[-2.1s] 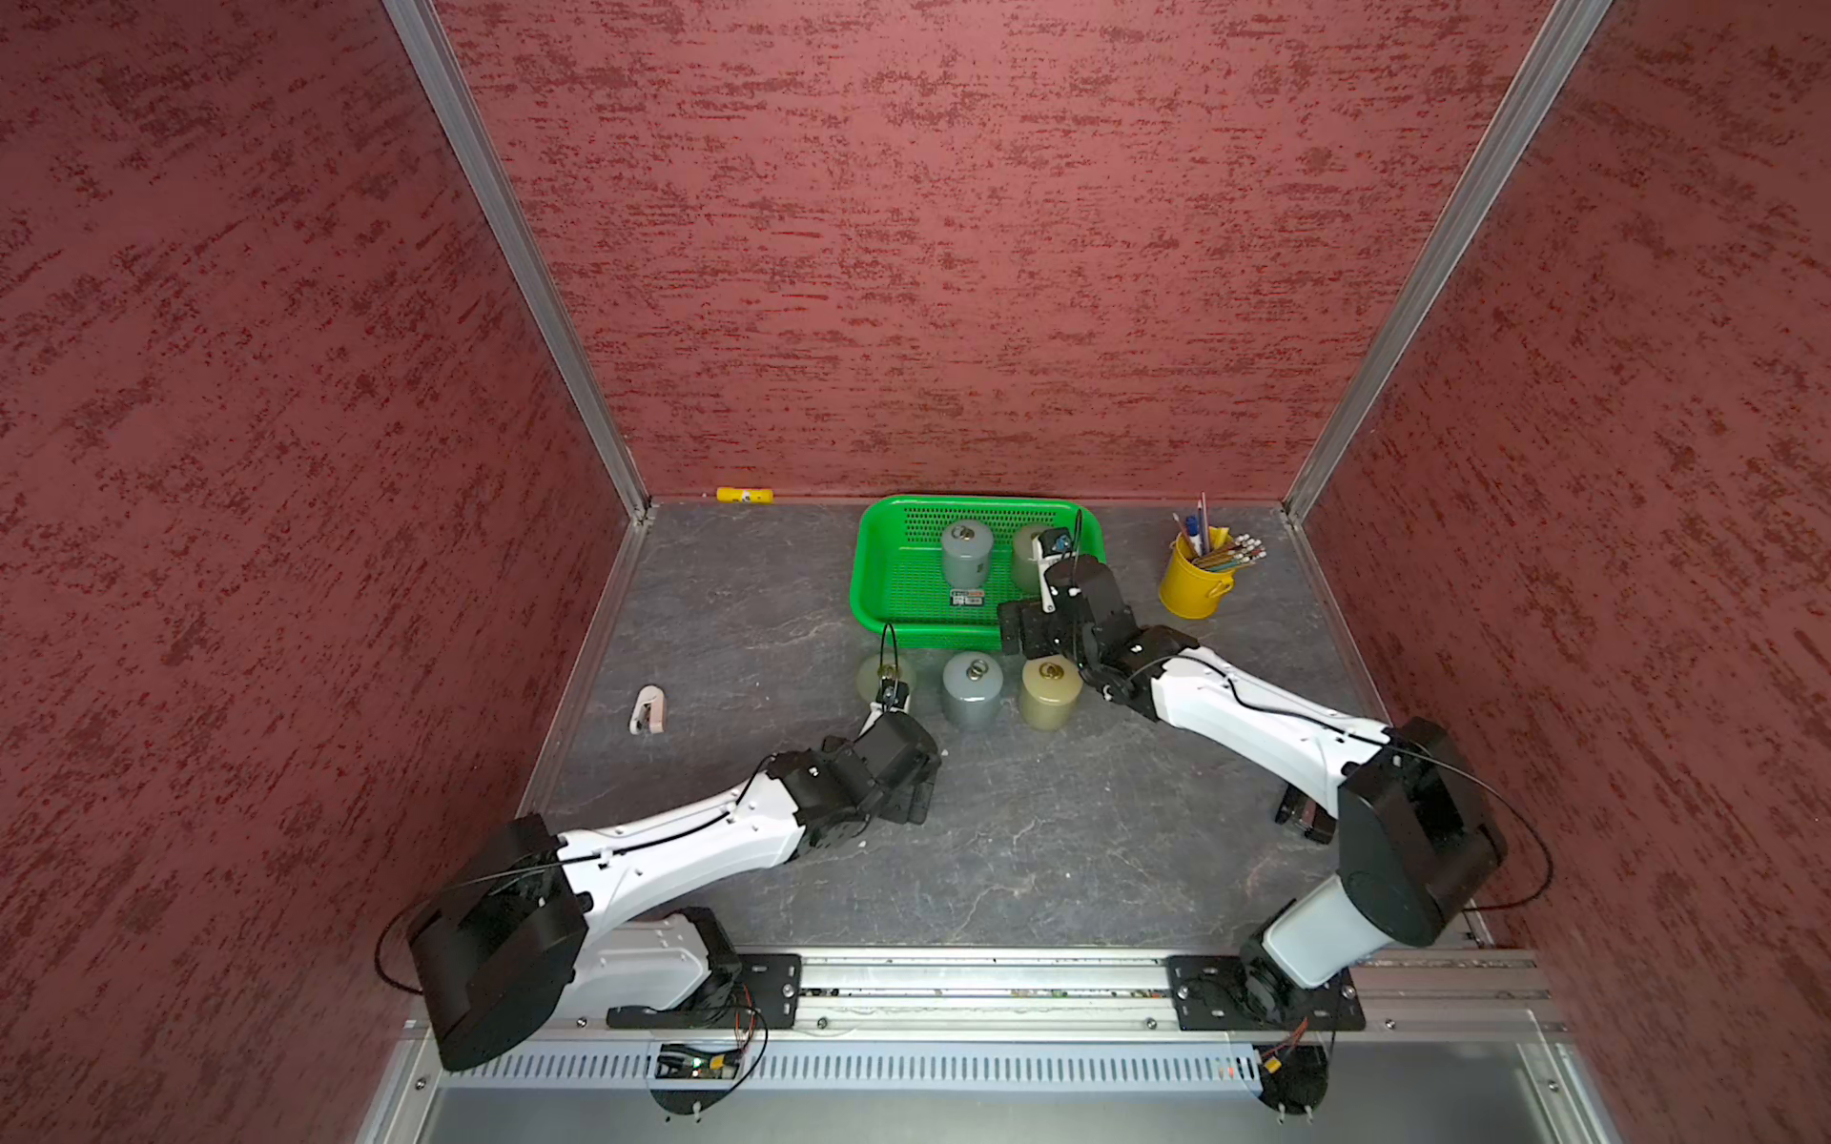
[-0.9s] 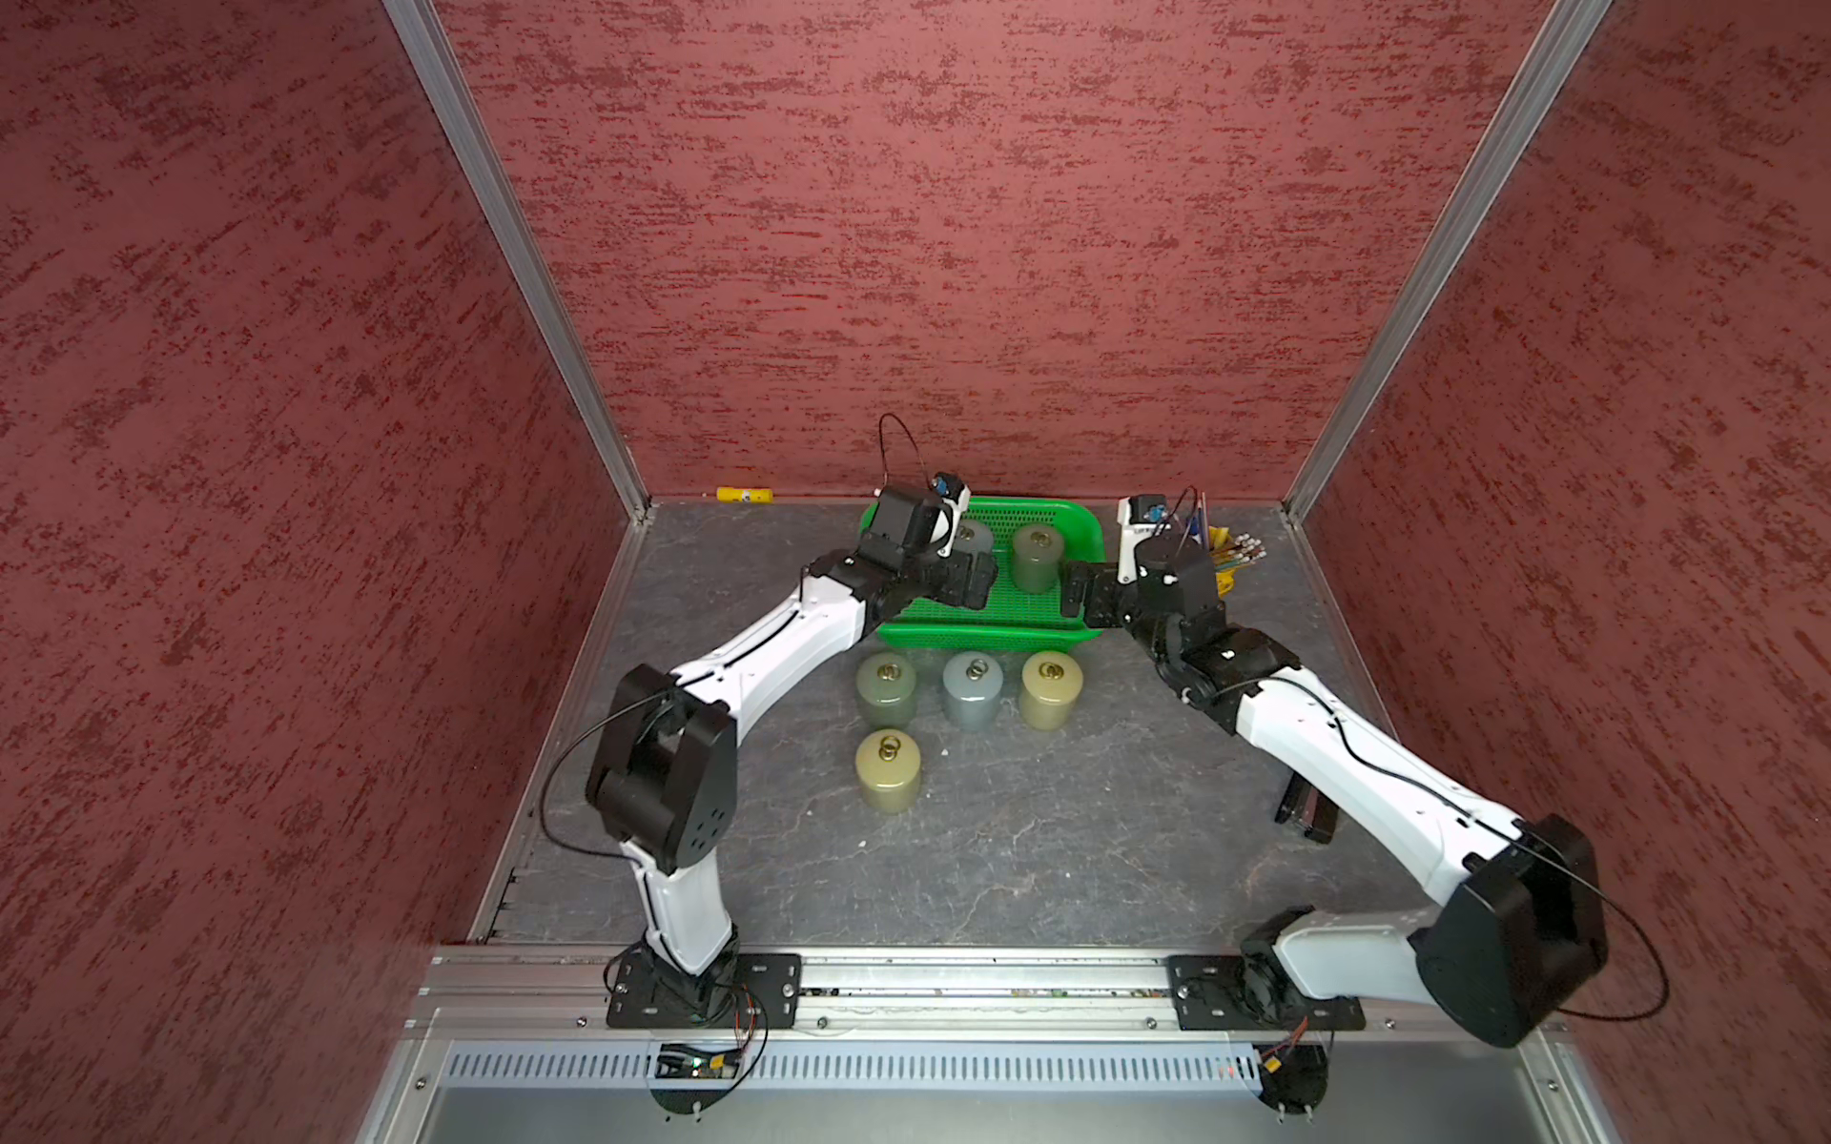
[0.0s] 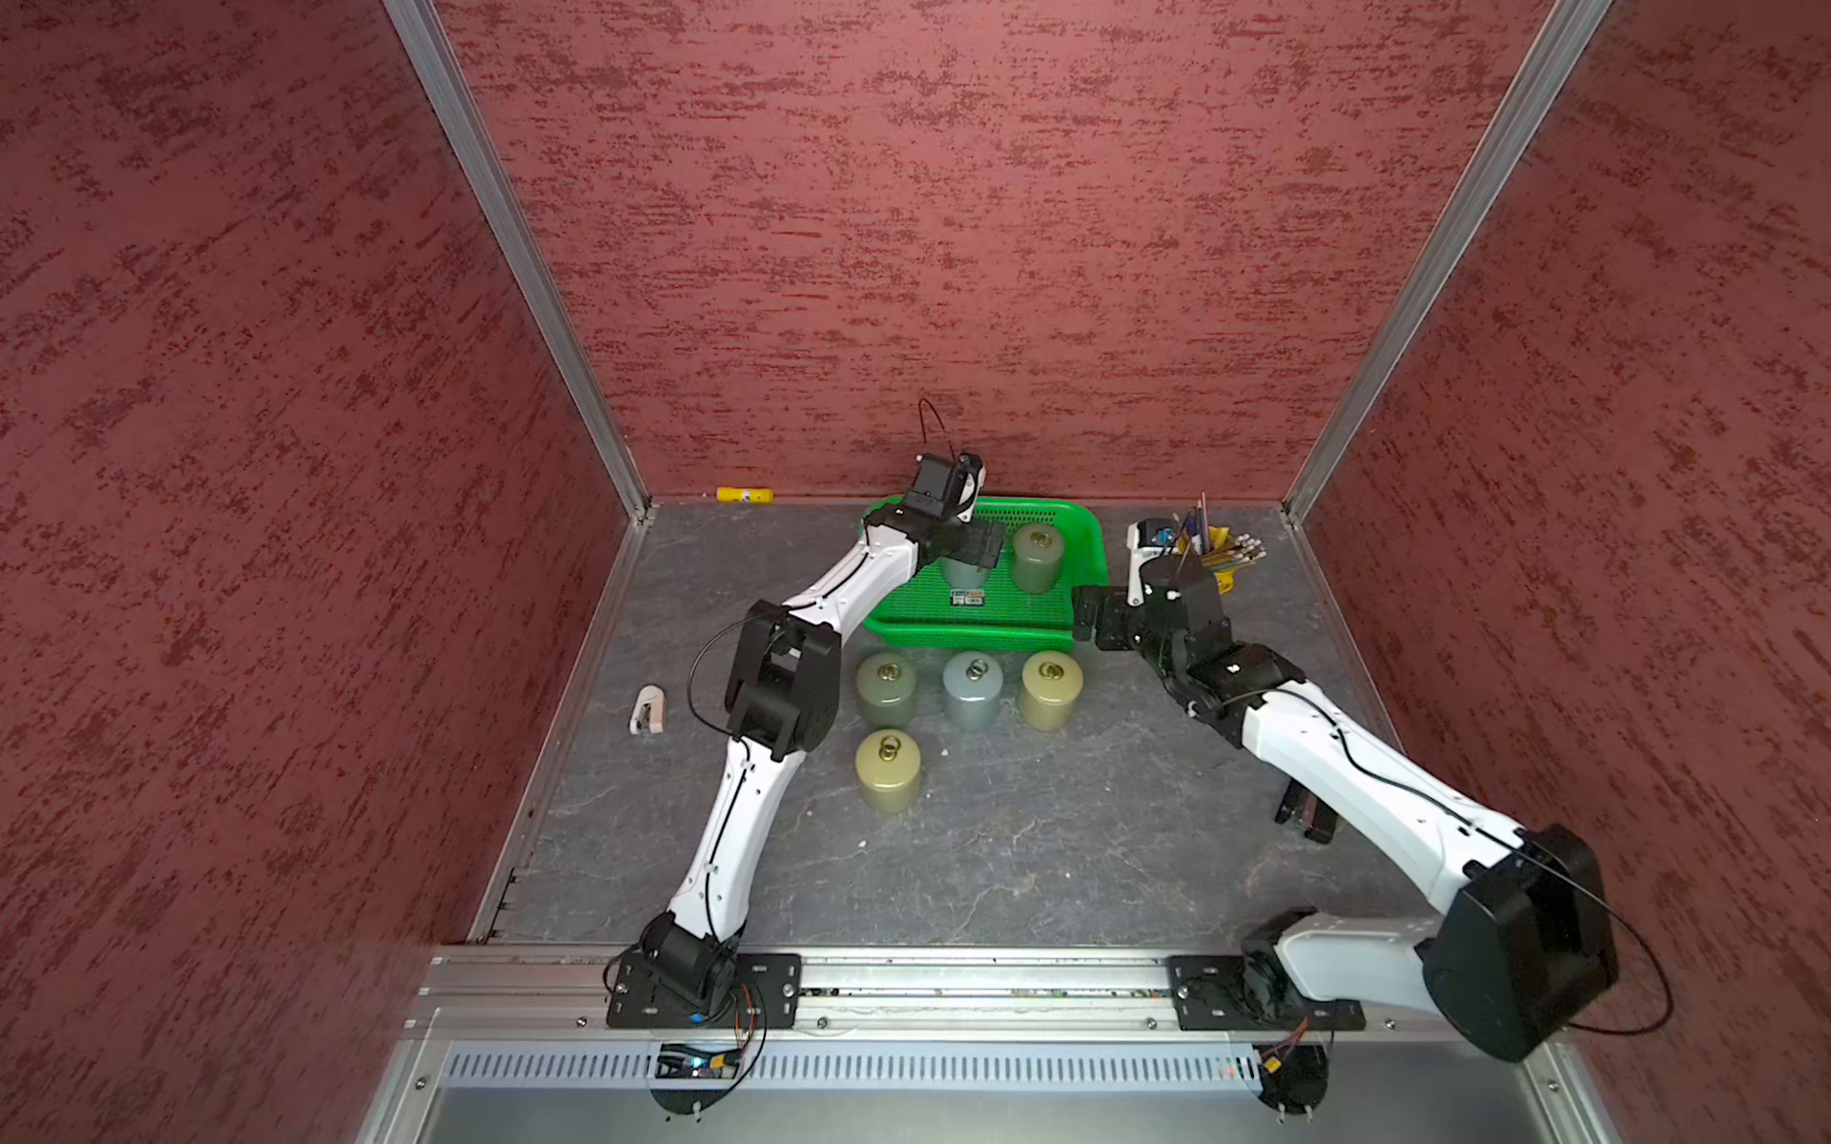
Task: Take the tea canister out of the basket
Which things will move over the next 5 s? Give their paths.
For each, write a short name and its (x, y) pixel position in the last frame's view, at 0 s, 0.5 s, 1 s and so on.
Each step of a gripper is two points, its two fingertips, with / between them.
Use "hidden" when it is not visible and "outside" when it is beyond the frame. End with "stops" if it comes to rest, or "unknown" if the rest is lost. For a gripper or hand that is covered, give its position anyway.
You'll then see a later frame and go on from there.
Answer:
blue-grey tea canister: (967, 555) (967, 555) (967, 555) (968, 554) (969, 553) (978, 608) (991, 700) (1000, 756) stops
robot's left gripper: (945, 524)/(1000, 541) (943, 536)/(997, 553) (943, 537)/(989, 551) (935, 546)/(982, 563) (932, 527)/(981, 548) (943, 598)/(993, 630) (964, 675)/(1012, 716) (978, 737)/(1025, 780) stops
robot's right gripper: (1075, 593)/(1145, 592) (1072, 598)/(1142, 597) (1068, 603)/(1138, 602) (1066, 605)/(1134, 603) (1064, 603)/(1133, 602) (1061, 601)/(1128, 601) (1055, 604)/(1121, 604) (1049, 611)/(1114, 611) stops

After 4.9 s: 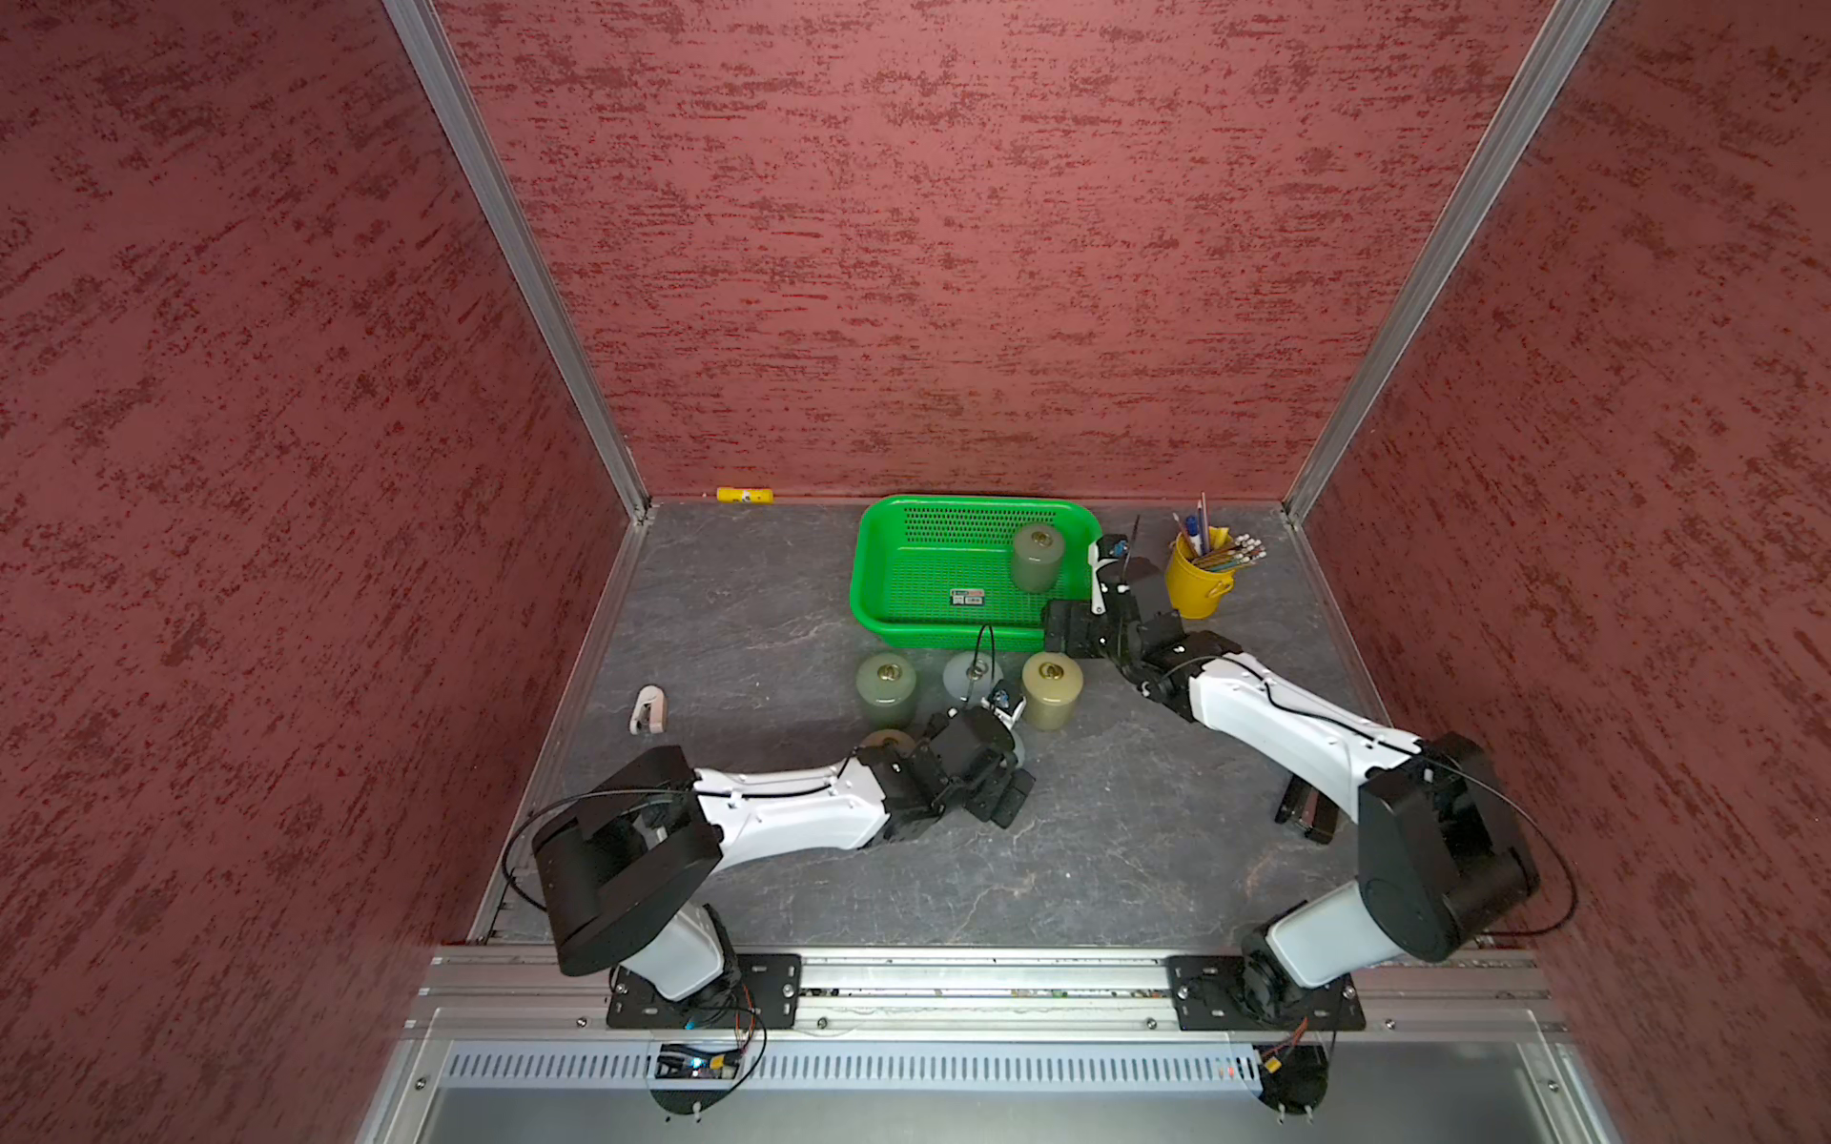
robot's left gripper: (965, 735)/(1025, 778) (965, 728)/(1026, 771) (934, 639)/(1002, 665) (899, 644)/(968, 665) (881, 666)/(951, 684) stops
robot's right gripper: (1045, 613)/(1109, 613) (1041, 608)/(1105, 609) (1020, 569)/(1085, 569) (1009, 532)/(1071, 529) (1017, 525)/(1077, 520) (1017, 542)/(1075, 537) (1015, 543)/(1070, 538) (1015, 548)/(1070, 543) (1016, 546)/(1064, 543) (1019, 569)/(1068, 563) (1021, 549)/(1074, 536)

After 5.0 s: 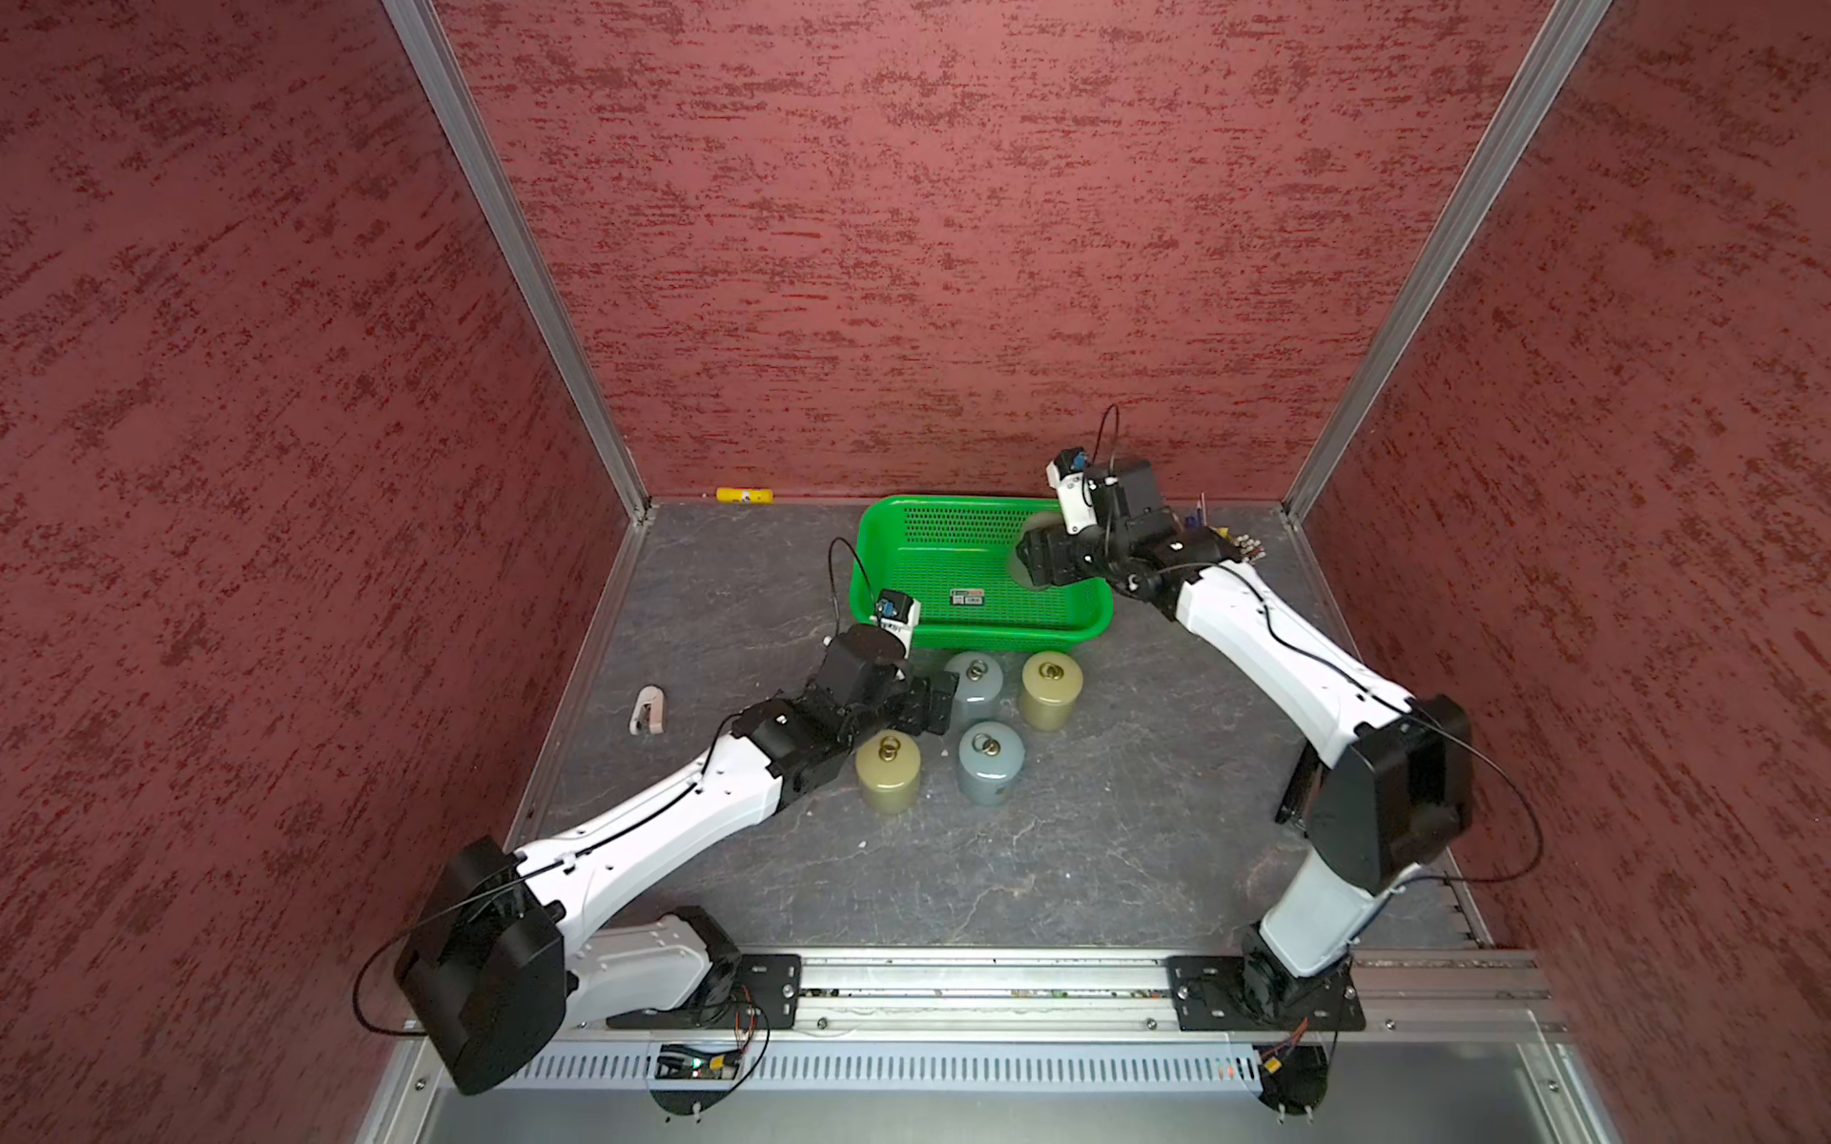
olive-green tea canister: (1041, 549) (1058, 621) (1061, 706) (1064, 718) (1064, 744) stops
robot's left gripper: (886, 660)/(955, 679) (887, 651)/(955, 668) (888, 646)/(956, 663) (884, 646)/(952, 662) (885, 646)/(952, 662) (882, 642)/(949, 657) (868, 651)/(935, 664) (866, 651)/(932, 663) (855, 643)/(922, 653) (711, 617)/(779, 599) (681, 644)/(747, 625)
robot's right gripper: (1023, 548)/(1077, 534) (1049, 653)/(1094, 619) (1049, 716)/(1091, 683) (1050, 726)/(1096, 696) (1046, 750)/(1092, 723) (1043, 756)/(1091, 731) (1043, 750)/(1094, 728) (1038, 748)/(1093, 725) (1031, 726)/(1092, 702) (1086, 624)/(1161, 611) (1181, 614)/(1261, 619)

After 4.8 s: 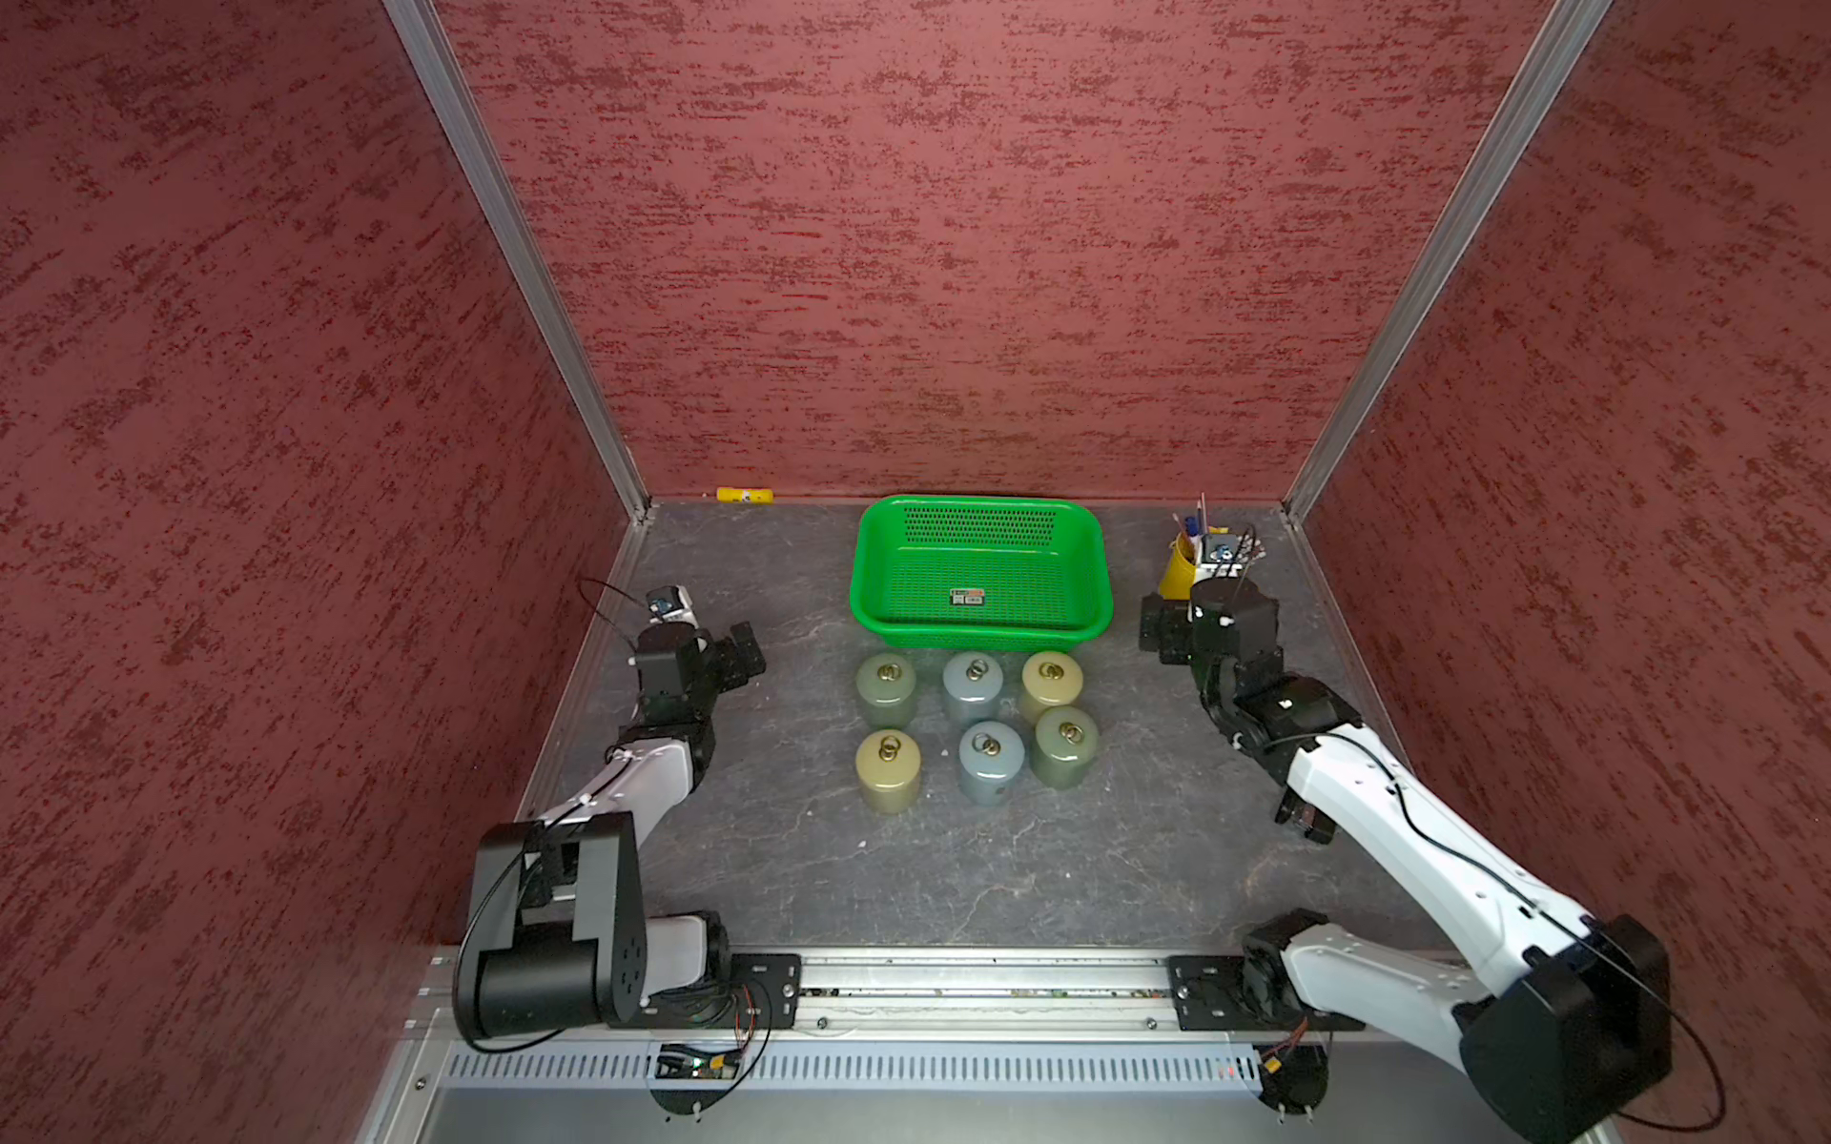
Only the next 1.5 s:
robot's right gripper: (1155, 599)/(1237, 599) (1175, 646)/(1247, 650) (1170, 633)/(1241, 638) (1165, 638)/(1234, 641)

